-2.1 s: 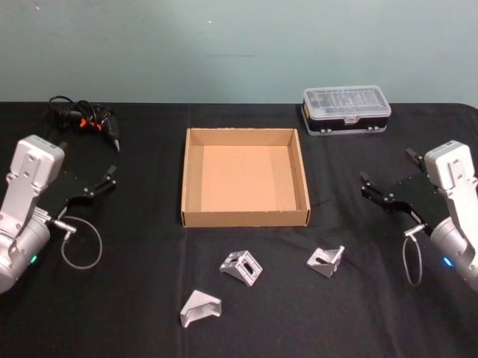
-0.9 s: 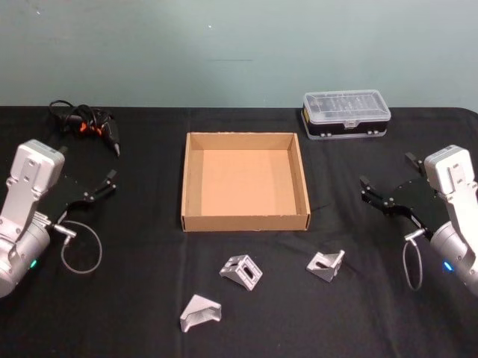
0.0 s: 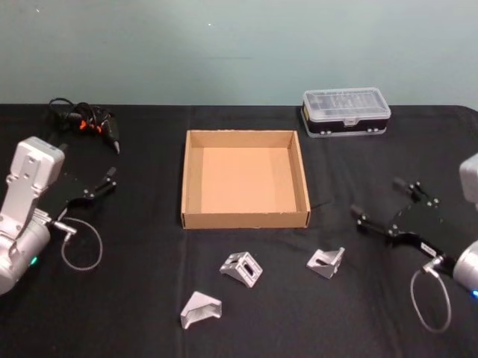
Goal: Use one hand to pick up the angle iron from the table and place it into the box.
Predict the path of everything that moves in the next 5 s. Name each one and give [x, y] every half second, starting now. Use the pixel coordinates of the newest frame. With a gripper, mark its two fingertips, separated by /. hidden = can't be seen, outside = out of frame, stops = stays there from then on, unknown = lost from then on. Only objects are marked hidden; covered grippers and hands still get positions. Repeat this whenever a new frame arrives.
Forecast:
silver metal angle bracket: [326, 263] [326, 263] [326, 263] [326, 263] [324, 266] [319, 267] [314, 260] [298, 213] [288, 169] [274, 163] [265, 166]
robot's right gripper: [356, 210]/[396, 184] [334, 263]/[368, 232] [317, 283]/[351, 251] [312, 283]/[345, 252] [315, 280]/[343, 254] [321, 274]/[337, 260] [319, 271]/[334, 256] [300, 225]/[315, 210] [291, 172]/[306, 161] [274, 161]/[288, 151] [264, 170]/[278, 161]

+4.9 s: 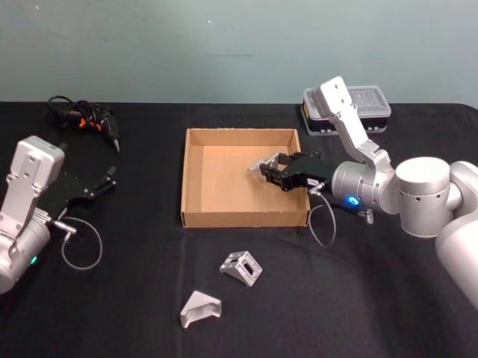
silver metal angle bracket: [264, 165] [265, 169] [265, 177] stops
robot's right gripper: [265, 169]/[279, 160] [264, 170]/[278, 160] [258, 174]/[285, 156] [257, 175]/[288, 154] [255, 186]/[286, 159] [230, 252]/[258, 215] [230, 276]/[256, 237] [228, 285]/[254, 247] [226, 282]/[253, 245] [226, 281]/[252, 245] [231, 273]/[246, 252]

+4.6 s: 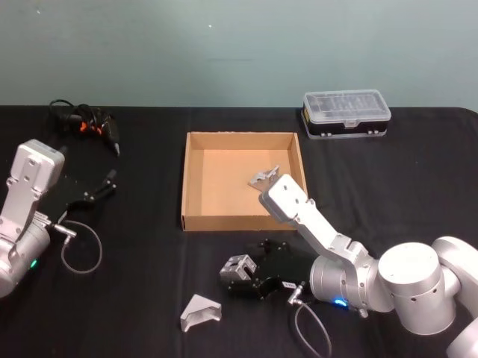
silver metal angle bracket: [238, 271] [236, 262] [233, 245] [230, 199] [233, 179] [233, 183] [236, 184] [239, 189] stops
robot's right gripper: [226, 279]/[251, 246] [232, 271]/[245, 253] [224, 255]/[237, 238] [224, 202]/[237, 186] [224, 185]/[237, 172] [224, 185]/[237, 173] [225, 183]/[238, 171] [218, 190]/[244, 165] [217, 191]/[246, 164] [217, 188]/[245, 159] [217, 227]/[242, 190]

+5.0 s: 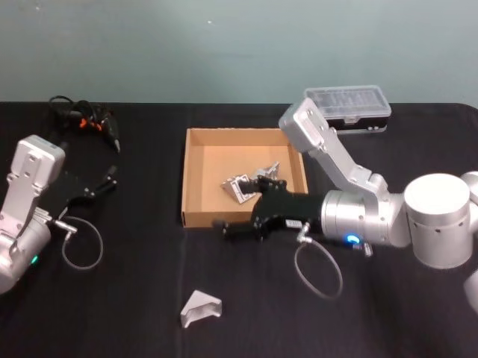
robot's right gripper: [217, 227]/[242, 190] [196, 288]/[215, 241] [198, 316]/[213, 266] [199, 326]/[212, 275] [196, 329]/[207, 278] [193, 334]/[203, 282] [191, 333]/[201, 282] [191, 332]/[201, 282] [193, 321]/[198, 292] [195, 312]/[198, 299] [196, 307]/[198, 298]

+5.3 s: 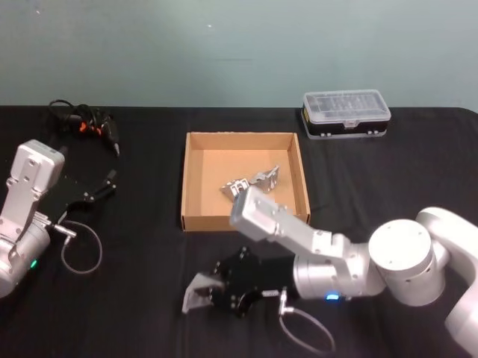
silver metal angle bracket: [202, 292] [228, 225] [232, 182] [223, 176] [215, 170] [211, 168] [211, 172] [211, 177] [214, 183] [216, 189] [218, 194]
robot's right gripper: [200, 287]/[203, 278] [228, 223]/[231, 214] [232, 182]/[236, 174] [214, 176]/[218, 169] [214, 170]/[218, 164] [212, 167]/[217, 161] [212, 168]/[216, 163] [211, 173]/[216, 168] [211, 173]/[215, 168] [205, 179]/[218, 164] [201, 184]/[223, 159]

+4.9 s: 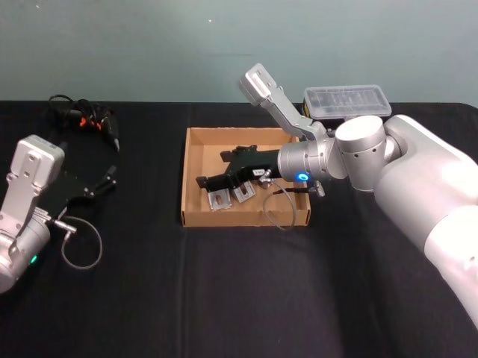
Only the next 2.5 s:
robot's right gripper: [201, 184]/[223, 159] [200, 182]/[223, 156] [207, 178]/[232, 147] [251, 188]/[285, 158] [284, 202]/[323, 174] [283, 201]/[321, 172]

